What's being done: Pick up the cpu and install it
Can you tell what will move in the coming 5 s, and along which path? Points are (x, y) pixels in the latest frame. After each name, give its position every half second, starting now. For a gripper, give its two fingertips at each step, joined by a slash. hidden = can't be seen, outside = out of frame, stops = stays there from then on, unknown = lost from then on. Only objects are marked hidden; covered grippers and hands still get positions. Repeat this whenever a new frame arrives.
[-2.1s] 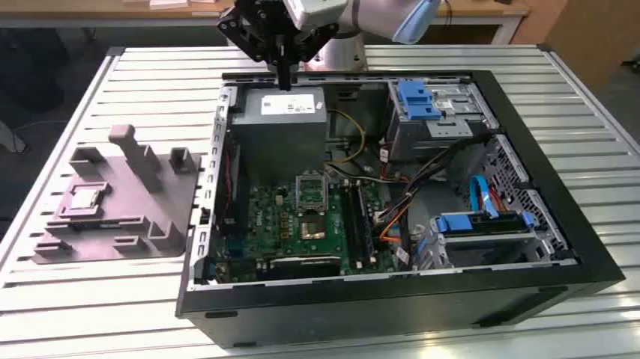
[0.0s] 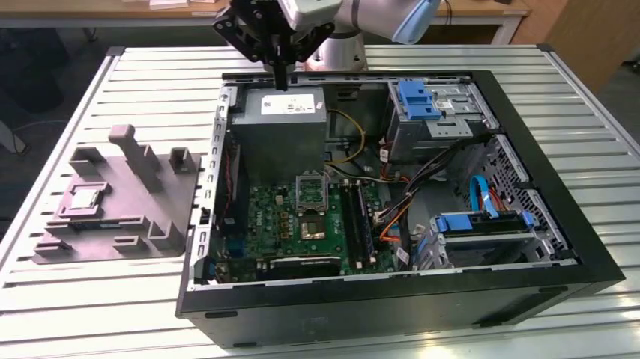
gripper: (285, 90)/(284, 90) (282, 90)/(282, 90) (281, 90)/(280, 90) (279, 90)/(279, 90) (278, 90)/(277, 90) (276, 90)/(276, 90) (275, 90)/(274, 90) (273, 91)/(273, 91) stops

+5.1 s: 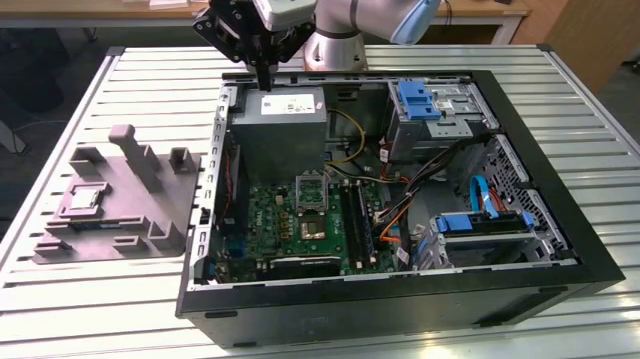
gripper: (269, 91)/(268, 91) (267, 91)/(266, 91) (265, 91)/(265, 91) (264, 91)/(263, 91) (263, 91)/(262, 91) (262, 91)/(261, 91) (261, 91)/(261, 91) (260, 91)/(260, 91) (258, 91)/(257, 91) (253, 92)/(253, 92) (250, 92)/(250, 92)

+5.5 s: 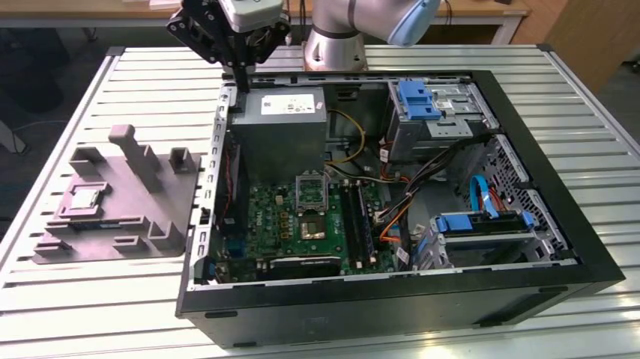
gripper: (248, 92)/(247, 92) (246, 92)/(245, 92) (243, 92)/(243, 92) (241, 92)/(241, 92) (239, 93)/(239, 93) (237, 93)/(237, 93) (236, 93)/(235, 93) (234, 93)/(233, 93) (233, 93)/(232, 93) stops

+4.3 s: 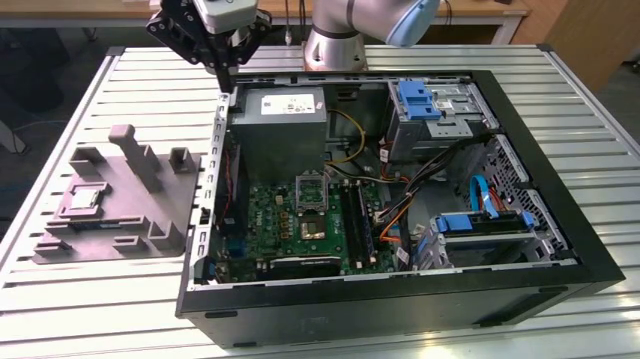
gripper: (231, 93)/(231, 93) (229, 93)/(229, 93) (227, 93)/(227, 93) (225, 93)/(225, 93) (224, 94)/(223, 94) (222, 94)/(221, 94) (219, 94)/(219, 94) (217, 94)/(217, 94) (216, 94)/(215, 94) stops

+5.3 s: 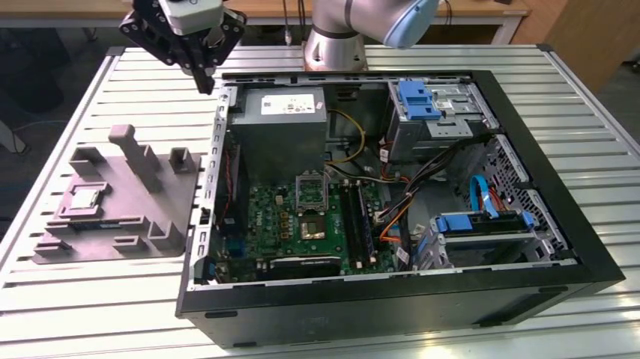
gripper: (210, 94)/(210, 94) (208, 95)/(208, 95) (207, 95)/(206, 95) (205, 95)/(204, 95) (202, 95)/(202, 95) (199, 95)/(199, 95) (197, 95)/(196, 95) (194, 96)/(194, 96) (192, 96)/(192, 96) stops

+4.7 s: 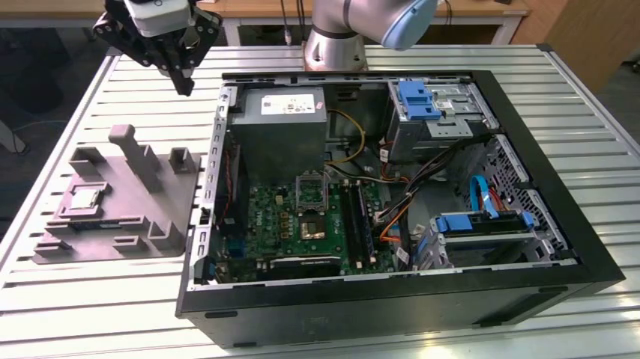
gripper: (189, 96)/(189, 96) (187, 96)/(186, 96) (184, 96)/(184, 96) (181, 97)/(181, 97) (178, 97)/(178, 97) (176, 97)/(176, 97) (173, 97)/(173, 97) (171, 97)/(170, 97) (168, 98)/(168, 98) stops

